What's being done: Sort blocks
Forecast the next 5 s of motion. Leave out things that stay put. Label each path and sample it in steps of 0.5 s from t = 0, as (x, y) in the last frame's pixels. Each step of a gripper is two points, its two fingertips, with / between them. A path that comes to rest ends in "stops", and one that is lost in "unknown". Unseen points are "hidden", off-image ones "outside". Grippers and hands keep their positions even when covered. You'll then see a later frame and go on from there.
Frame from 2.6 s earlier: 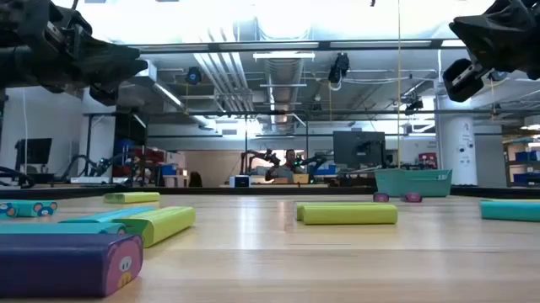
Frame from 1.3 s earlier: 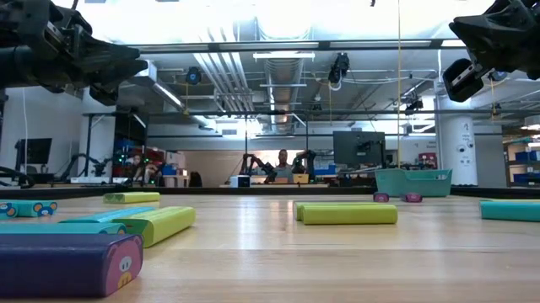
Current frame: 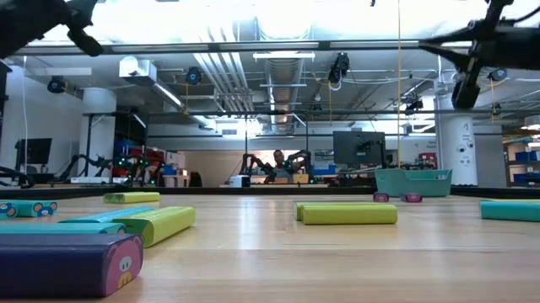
left gripper: (94, 3)/(86, 0) (117, 19)/(115, 13) (140, 34)/(143, 27) (163, 49)/(172, 40) (145, 69)/(155, 62) (135, 57)/(144, 51) (127, 49)/(137, 42) stops
right gripper: (418, 45)/(419, 40) (405, 46)/(407, 42) (392, 46)/(395, 43) (380, 46)/(383, 45) (379, 79)/(383, 78) (384, 120)/(388, 120) (422, 115)/(427, 115) (401, 149)/(426, 151) (403, 167)/(427, 168) (406, 185)/(429, 184) (410, 200)/(430, 197)

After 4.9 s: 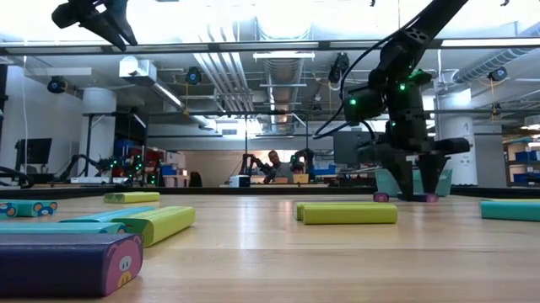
purple block: (418, 197) (419, 197) (412, 169) (399, 146) (403, 150) (413, 158) (423, 165) hidden hidden hidden hidden
right gripper: (408, 199)/(429, 197) (414, 200)/(430, 197) (405, 170)/(420, 167) (391, 146)/(405, 144) (398, 153)/(410, 149) (411, 161)/(422, 157) (421, 165)/(431, 161) (416, 157)/(427, 154) (412, 148)/(422, 146) (404, 158)/(412, 157) (396, 173)/(401, 172)

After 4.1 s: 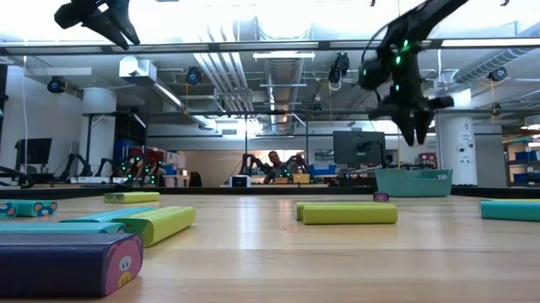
lime green block: (125, 198) (125, 198) (125, 198) (125, 198) (125, 198) (125, 198) (125, 198) (125, 198) (119, 197) (112, 197) (109, 197)
left gripper: (128, 50)/(139, 45) (128, 50)/(139, 45) (128, 50)/(139, 45) (129, 50)/(140, 45) (132, 53)/(143, 48) (142, 68)/(152, 63) (150, 110)/(163, 107) (146, 156)/(159, 154) (148, 177)/(151, 175) (152, 191)/(145, 189) (160, 190)/(148, 187)
right gripper: (411, 146)/(421, 145) (402, 161)/(410, 160) (394, 176)/(399, 175) (384, 175)/(388, 174) (373, 129)/(378, 129) (376, 58)/(381, 58) (381, 62)/(386, 64) stops

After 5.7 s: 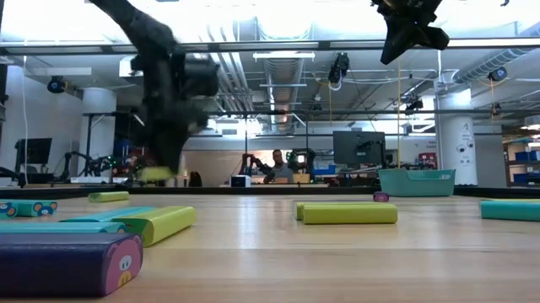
lime green block: (159, 173) (235, 91) (257, 79) (267, 79) (276, 73) (280, 72) (325, 73) hidden hidden hidden hidden
left gripper: (175, 173)/(164, 171) (246, 88)/(237, 86) (268, 77)/(261, 74) (279, 75)/(272, 73) (287, 68)/(280, 67) (290, 64)/(282, 65) (284, 71)/(287, 62) (273, 78)/(280, 67) (262, 84)/(270, 75) (257, 81)/(266, 72) (256, 76)/(265, 66)
right gripper: (381, 62)/(386, 65) (342, 74)/(346, 79) (286, 58)/(299, 78) (279, 59)/(293, 82) (279, 58)/(289, 80) (286, 57)/(291, 73) (323, 63)/(334, 70) outside outside outside outside

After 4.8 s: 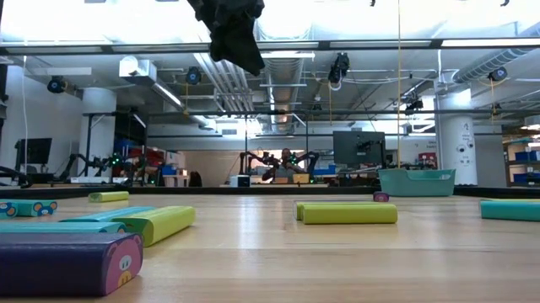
left gripper: (256, 76)/(265, 66) (256, 76)/(265, 66) (256, 76)/(265, 66) (256, 76)/(265, 66) (256, 76)/(265, 66) (256, 76)/(265, 67) (256, 77)/(265, 67) (256, 77)/(265, 67) (256, 77)/(264, 68) (232, 61)/(239, 51) (214, 32)/(222, 16)
right gripper: outside outside outside outside outside outside outside outside outside (434, 95)/(440, 98) (338, 100)/(343, 103)

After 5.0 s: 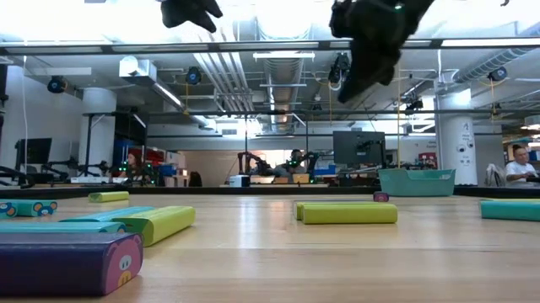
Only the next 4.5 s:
left gripper: (214, 32)/(222, 16) (148, 51)/(152, 46) (89, 116)/(107, 124) (36, 167)/(63, 173) (26, 188)/(55, 190) (34, 192)/(63, 196) (29, 202)/(61, 204) (27, 213)/(61, 212) (32, 214)/(65, 212) (38, 216)/(69, 212)
right gripper: (338, 100)/(343, 103) (332, 84)/(337, 88) (337, 81)/(342, 85) (341, 85)/(345, 90) (342, 87)/(346, 92) (342, 89)/(347, 93) (343, 90)/(348, 95) stops

